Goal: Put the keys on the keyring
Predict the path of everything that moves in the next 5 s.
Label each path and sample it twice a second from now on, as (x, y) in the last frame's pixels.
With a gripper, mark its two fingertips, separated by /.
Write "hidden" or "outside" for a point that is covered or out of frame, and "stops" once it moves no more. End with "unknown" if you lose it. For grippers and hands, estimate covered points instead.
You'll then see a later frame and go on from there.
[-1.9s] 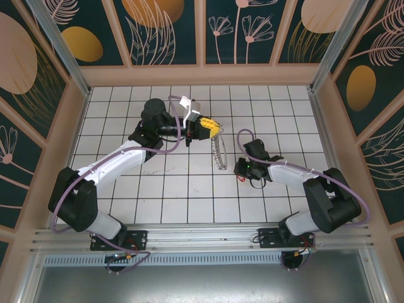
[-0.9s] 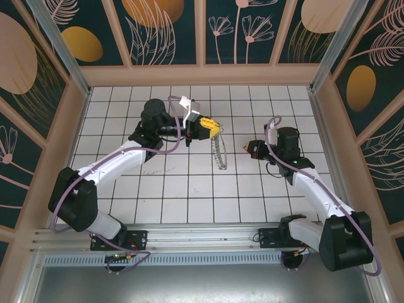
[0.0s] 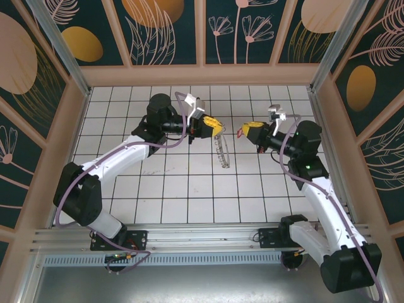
key with red tag: (240, 132) (234, 133) (228, 133) (228, 134) (228, 135) (227, 136) (224, 134) stops
robot's right gripper: (244, 126)/(244, 126) (233, 127)/(233, 127) (228, 129)/(229, 128) (227, 128)/(227, 128) (230, 129)/(230, 129) (229, 133)/(229, 133) (232, 134)/(235, 131) (231, 132)/(233, 128) (226, 129)/(228, 125) stops

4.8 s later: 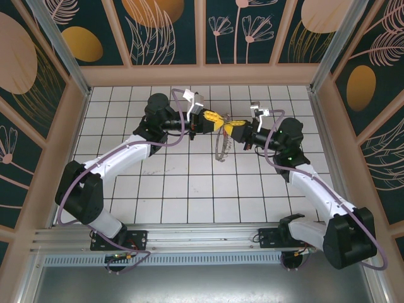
large metal keyring with small rings: (223, 138) (223, 139) (219, 140) (219, 146) (222, 145) (223, 150) (223, 145) (226, 149) stops
key with red tag: (225, 131) (225, 131) (225, 131) (225, 136) (227, 137) stops
robot's left gripper: (222, 121)/(222, 121) (223, 121)/(223, 122) (223, 121)/(223, 121) (223, 115)/(223, 121) (216, 118)/(218, 125) (216, 126)/(218, 133) (219, 129)/(221, 135) (222, 128)/(224, 135) (223, 129)/(225, 136) (221, 129)/(223, 136) (220, 131)/(222, 139)

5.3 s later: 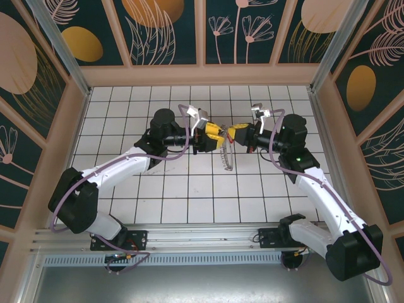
large metal keyring with small rings: (227, 148) (226, 149) (226, 148) (228, 146) (232, 142) stops
robot's left gripper: (222, 132)/(223, 139) (224, 133)/(225, 140) (224, 130)/(226, 135) (226, 131)/(227, 135) (228, 131)/(228, 131) (228, 128)/(228, 128) stops
robot's right gripper: (229, 129)/(229, 129) (229, 129)/(229, 129) (229, 129)/(229, 129) (229, 129)/(230, 129) (231, 128)/(231, 128) (237, 130)/(237, 130) (235, 134)/(237, 132) (243, 131)/(246, 126) (235, 132)/(237, 127) (234, 129)/(235, 127) (233, 127)/(233, 127)

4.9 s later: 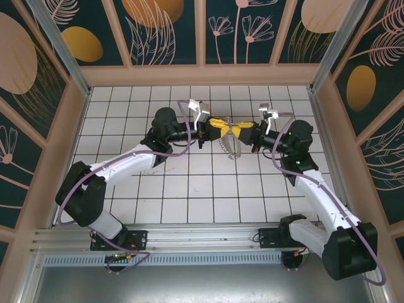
large metal keyring with small rings: (230, 138) (233, 143) (233, 144) (231, 145) (231, 146) (231, 146) (232, 137) (221, 127) (227, 125) (225, 121) (220, 128)
key with red tag: (230, 133) (233, 135) (233, 136) (232, 137) (231, 138) (231, 138) (234, 130) (229, 117) (228, 114) (230, 114) (226, 116)
robot's left gripper: (228, 127)/(228, 127) (222, 119)/(226, 128) (222, 117)/(225, 128) (228, 120)/(229, 129) (231, 125)/(231, 132) (232, 128)/(232, 129) (231, 122)/(231, 123) (222, 107)/(222, 107) stops
robot's right gripper: (233, 127)/(233, 127) (236, 126)/(236, 126) (236, 127)/(236, 127) (236, 129)/(236, 129) (235, 129)/(236, 129) (235, 129)/(235, 129) (242, 117)/(246, 113) (243, 122)/(248, 118) (241, 118)/(246, 114) (231, 122)/(239, 118) (223, 118)/(232, 113)

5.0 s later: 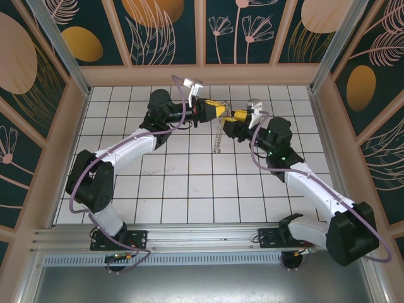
large metal keyring with small rings: (220, 128) (223, 124) (217, 127) (213, 122) (219, 127) (225, 125) (225, 122) (226, 125) (226, 126) (225, 126) (219, 122)
key with red tag: (226, 116) (229, 111) (224, 116) (222, 117) (226, 115) (228, 116) (226, 116) (227, 117) (230, 118) (234, 117) (229, 116)
robot's left gripper: (223, 107)/(223, 108) (223, 107)/(223, 108) (221, 107)/(221, 107) (220, 106)/(220, 106) (220, 107)/(221, 107) (221, 106)/(221, 106) (222, 106)/(222, 106) (223, 107)/(223, 107) (223, 107)/(223, 107) (216, 100)/(218, 103) (216, 98)/(218, 102)
robot's right gripper: (223, 118)/(232, 113) (225, 117)/(225, 117) (220, 120)/(220, 120) (217, 127)/(223, 122) (242, 105)/(247, 102) (239, 99)/(241, 98) (228, 106)/(229, 105) (227, 106)/(228, 105) (227, 106)/(227, 106) (233, 106)/(233, 106) (226, 104)/(226, 104)

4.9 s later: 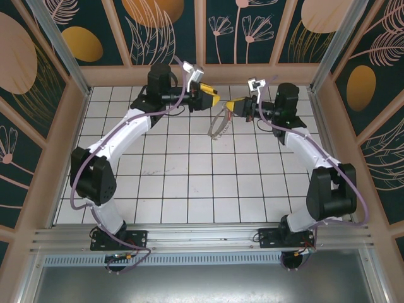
key with red tag: (230, 116) (228, 117) (226, 115) (224, 115) (225, 115) (227, 117) (225, 113) (225, 113) (224, 115) (222, 117) (219, 116)
robot's left gripper: (215, 92)/(218, 97) (214, 100)/(216, 104) (217, 104)/(218, 107) (218, 104)/(218, 107) (219, 105)/(219, 106) (221, 109)/(221, 109) (221, 103)/(221, 103) stops
robot's right gripper: (228, 104)/(228, 104) (224, 106)/(224, 106) (224, 104)/(224, 104) (222, 104)/(222, 103) (222, 104)/(222, 104) (226, 104)/(227, 103) (228, 110)/(228, 109) (231, 108)/(232, 106) (226, 108)/(226, 107) (224, 111)/(224, 111) (221, 115)/(221, 115)

